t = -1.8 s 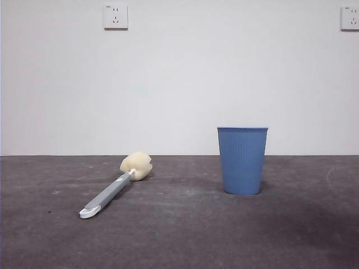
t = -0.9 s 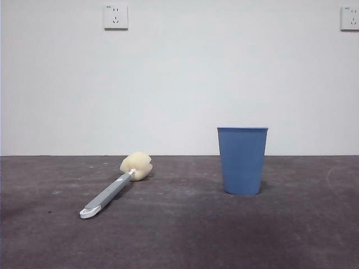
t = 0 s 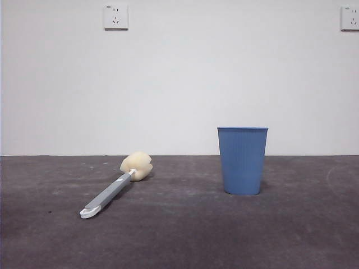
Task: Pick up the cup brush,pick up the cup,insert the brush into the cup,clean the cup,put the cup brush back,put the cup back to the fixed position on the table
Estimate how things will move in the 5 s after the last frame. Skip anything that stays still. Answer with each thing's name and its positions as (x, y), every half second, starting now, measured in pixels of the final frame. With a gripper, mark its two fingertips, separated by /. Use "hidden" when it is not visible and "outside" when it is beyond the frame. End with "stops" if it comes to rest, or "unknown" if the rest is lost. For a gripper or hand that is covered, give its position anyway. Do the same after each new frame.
cup brush with sponge head: (120, 182) (120, 182) (120, 182) (120, 182) (120, 182) (120, 182) (131, 182) (125, 116) (113, 67) (97, 63) (98, 63)
left gripper: outside outside (8, 88)/(52, 62) (48, 135)/(98, 125) (76, 193)/(130, 196) (79, 206)/(112, 211) (90, 207)/(104, 212) (76, 136)/(89, 140) (57, 81)/(68, 84) (36, 72)/(45, 77) (36, 72)/(44, 77)
right gripper: outside outside outside outside outside outside outside outside (272, 78)/(322, 114) (226, 151)/(278, 156) (220, 157)/(263, 159)

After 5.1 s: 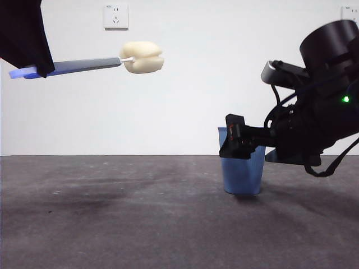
cup brush with sponge head: (98, 63) (98, 63) (100, 74) (110, 95) (133, 107) (140, 125) (135, 147) (121, 133) (145, 150) (127, 156) (115, 141)
blue ribbed plastic cup: (242, 160) (243, 153) (236, 142) (293, 123) (291, 123) (266, 139) (248, 147) stops
left gripper: (36, 72)/(45, 77) (36, 72)/(45, 77) (16, 81)/(25, 87) outside outside (10, 123)/(16, 129) (0, 136)/(2, 142) outside (37, 150)/(45, 158) outside outside
right gripper: (220, 155)/(261, 158) (222, 153)/(255, 156) (216, 146)/(249, 147) (288, 142)/(301, 123) (297, 149)/(294, 117) (280, 169)/(267, 128) (263, 178)/(249, 135) (263, 179)/(248, 136) (261, 180)/(247, 137) stops

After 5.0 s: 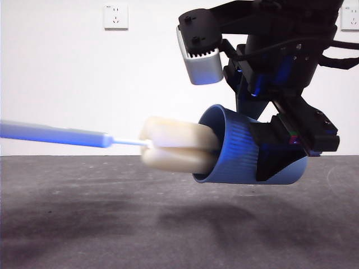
cup brush with sponge head: (115, 140) (99, 119) (85, 68) (131, 119) (123, 158) (127, 172) (126, 179) stops
blue ribbed plastic cup: (247, 147) (261, 130) (275, 53) (302, 1) (320, 0) (315, 0) (301, 1) (239, 100) (247, 145) (239, 158) (244, 160)
left gripper: outside outside (0, 69)/(3, 73) (94, 139)/(107, 145) (95, 180)/(110, 185) (96, 194)/(113, 200) (88, 206)/(127, 209) (61, 122)/(122, 115) (33, 71)/(91, 52) stops
right gripper: (259, 180)/(248, 137) (260, 160)/(267, 125) (255, 66)/(290, 54) outside outside outside outside (215, 105)/(254, 112) (227, 150)/(260, 152) (221, 161)/(253, 163) (227, 161)/(269, 160)

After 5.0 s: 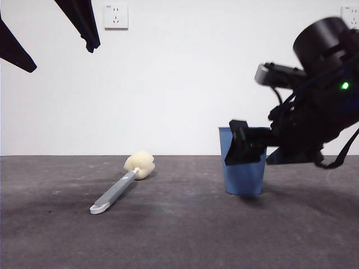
left gripper: (34, 71)/(91, 52) (36, 70)/(87, 54) (45, 71)/(62, 66) (48, 71)/(58, 67) outside outside outside outside outside outside outside
right gripper: (225, 164)/(267, 163) (256, 98)/(303, 110) (304, 55)/(325, 74) (319, 53)/(328, 62) (320, 55)/(328, 61) (320, 55)/(328, 61) (320, 55)/(328, 61) (320, 55)/(328, 61) (320, 55)/(328, 61) (320, 55)/(328, 61) (328, 19)/(333, 25)

